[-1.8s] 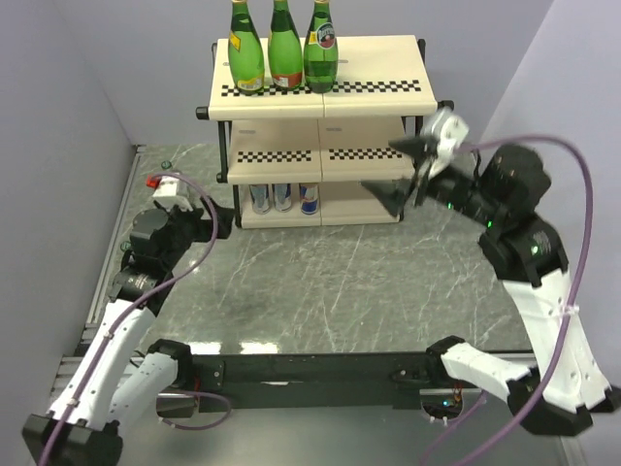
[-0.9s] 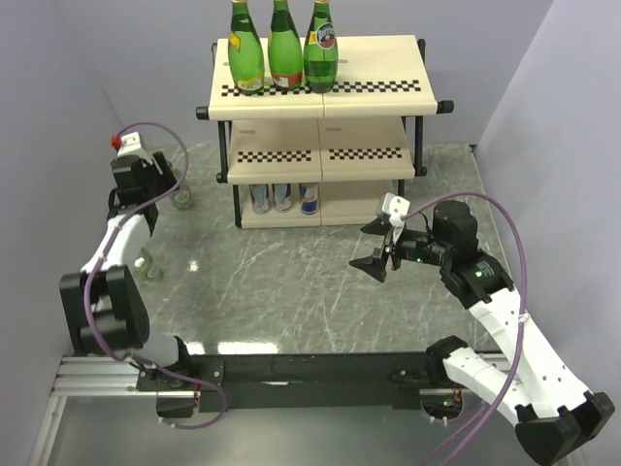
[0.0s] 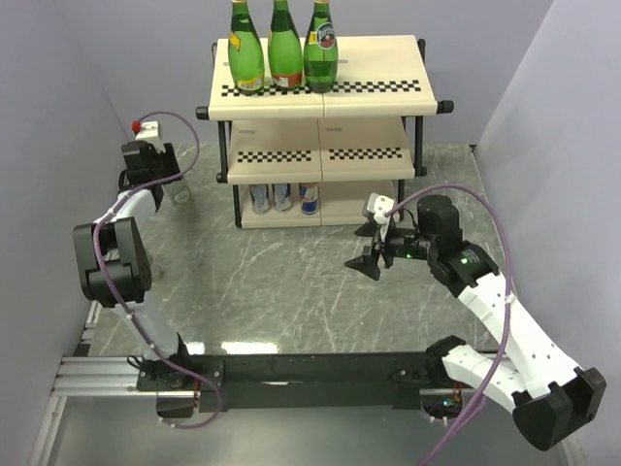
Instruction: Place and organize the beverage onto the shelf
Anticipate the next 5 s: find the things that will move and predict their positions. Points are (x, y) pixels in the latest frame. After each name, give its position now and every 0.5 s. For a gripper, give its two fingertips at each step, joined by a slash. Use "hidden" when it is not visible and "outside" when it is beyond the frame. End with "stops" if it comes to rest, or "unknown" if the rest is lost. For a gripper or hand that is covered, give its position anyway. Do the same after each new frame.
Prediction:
clear glass bottle with green cap: (175, 185) (175, 187) (190, 220) (223, 240) (291, 276) (327, 264) stops
robot's left gripper: (162, 168)/(178, 166) (168, 169)/(177, 169) (180, 200)/(190, 199) (219, 219)/(229, 220) (293, 251)/(301, 255) (327, 240)/(335, 246) (329, 241)/(337, 246) (329, 234)/(346, 245) (310, 230)/(339, 248) (292, 257)/(318, 275) (305, 268)/(328, 291)
robot's right gripper: (344, 262)/(354, 233) (344, 263)/(353, 235) (345, 263)/(354, 234) (346, 261)/(356, 232) (351, 255)/(363, 227) (353, 253)/(366, 225) stops

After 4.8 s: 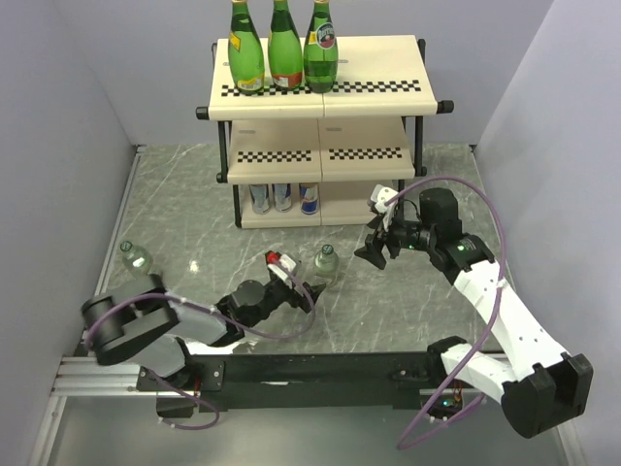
clear glass bottle with green cap: (327, 265) (327, 265) (327, 265) (328, 264) (328, 264) (328, 264) (322, 268) (310, 246) (279, 204) (262, 179) (257, 162)
robot's left gripper: (301, 262)/(325, 284) (310, 273)/(331, 297) (315, 267)/(337, 290) (317, 262)/(339, 284) (319, 255)/(343, 275) (321, 258)/(341, 275) (318, 261)/(336, 276) (309, 239)/(330, 253) (277, 208)/(300, 216) (257, 185)/(282, 190) (255, 168)/(279, 174)

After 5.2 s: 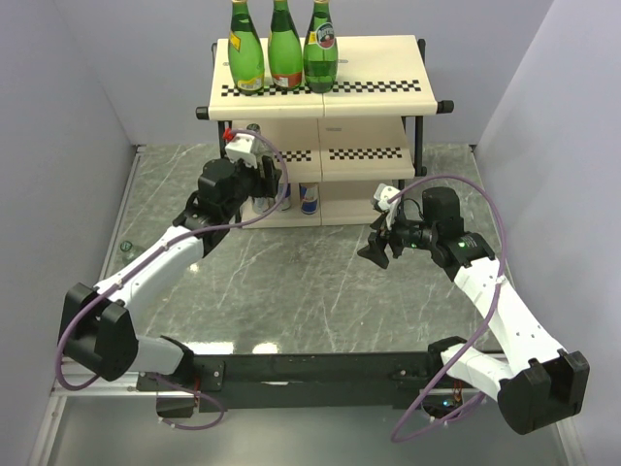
clear glass bottle with green cap: (259, 157) (258, 152) (254, 148) (255, 145) (256, 139) (260, 137) stops
robot's left gripper: (255, 164)/(279, 170) (253, 159)/(278, 165) (250, 153)/(275, 160) (250, 151)/(274, 157) (249, 146)/(274, 152) (251, 142)/(275, 148) (250, 140)/(275, 146) (250, 139)/(275, 145) (250, 139)/(274, 145) (246, 138)/(278, 145) (244, 136)/(278, 144)

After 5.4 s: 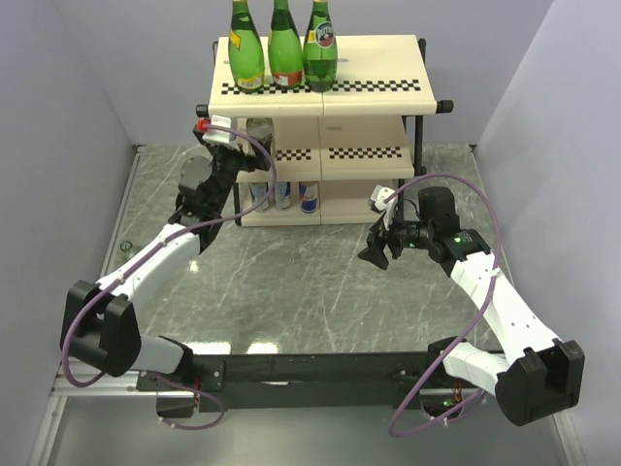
clear glass bottle with green cap: (142, 264) (142, 264) hidden hidden hidden hidden (144, 263) (170, 256) (243, 260) (287, 274) (309, 266)
robot's left gripper: (235, 127)/(270, 135) (226, 157)/(261, 163) (187, 213)/(220, 202) (154, 257)/(180, 231) (122, 271)/(144, 242) (111, 255)/(130, 233) (120, 248)/(129, 240) (149, 238)/(157, 232) (243, 239)/(252, 241) (301, 254)/(308, 260) (321, 244)/(328, 251)

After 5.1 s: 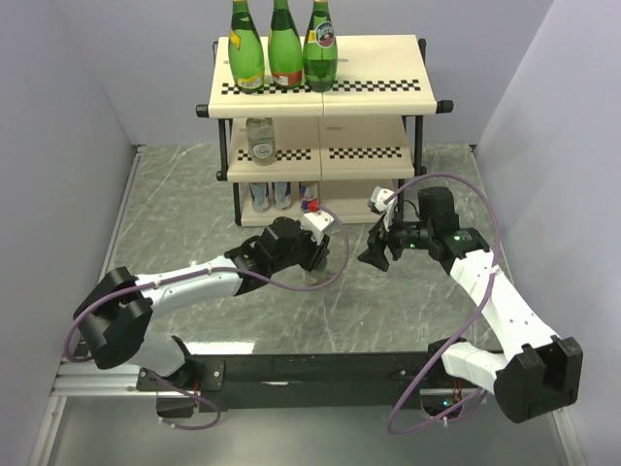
clear glass bottle with green cap: (314, 264) (314, 264) (314, 264) (314, 264) (314, 264) (314, 264) (315, 264) (316, 257) (318, 233) (316, 191) (309, 156)
robot's left gripper: (321, 243)/(329, 251) (309, 219)/(336, 241) (281, 249)/(307, 268) (286, 259)/(310, 279) (303, 250)/(326, 271) (308, 256)/(331, 276) (312, 251)/(332, 268) (312, 252)/(330, 267) (317, 226)/(337, 241) (310, 182)/(333, 195) (303, 148)/(328, 158)

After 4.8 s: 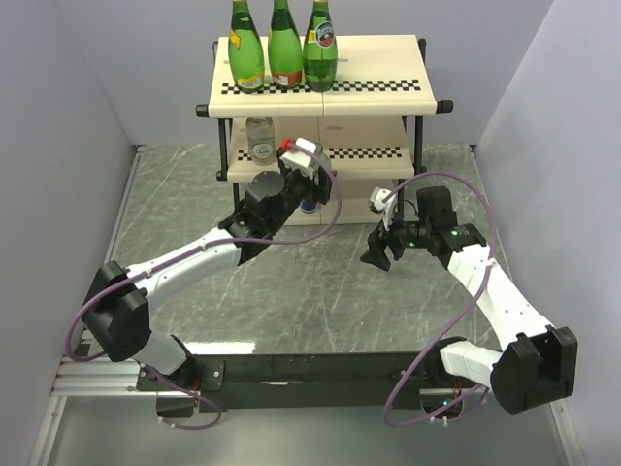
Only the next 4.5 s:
clear glass bottle with green cap: (314, 166) (304, 144) (301, 139) stops
robot's left gripper: (310, 159)/(334, 171) (300, 140)/(324, 149) (294, 134)/(319, 142) (292, 129)/(317, 136) (291, 129)/(316, 135) (289, 127)/(316, 134) (285, 124)/(320, 132) (280, 133)/(315, 140) (273, 134)/(308, 147) (219, 190)/(253, 201)
robot's right gripper: (361, 258)/(372, 235) (360, 258)/(371, 235) (360, 258)/(371, 235) (360, 258)/(371, 235) (360, 258)/(371, 235) (360, 258)/(371, 235) (361, 258)/(371, 235) (361, 258)/(371, 235) (362, 257)/(373, 234) (375, 236)/(394, 214)

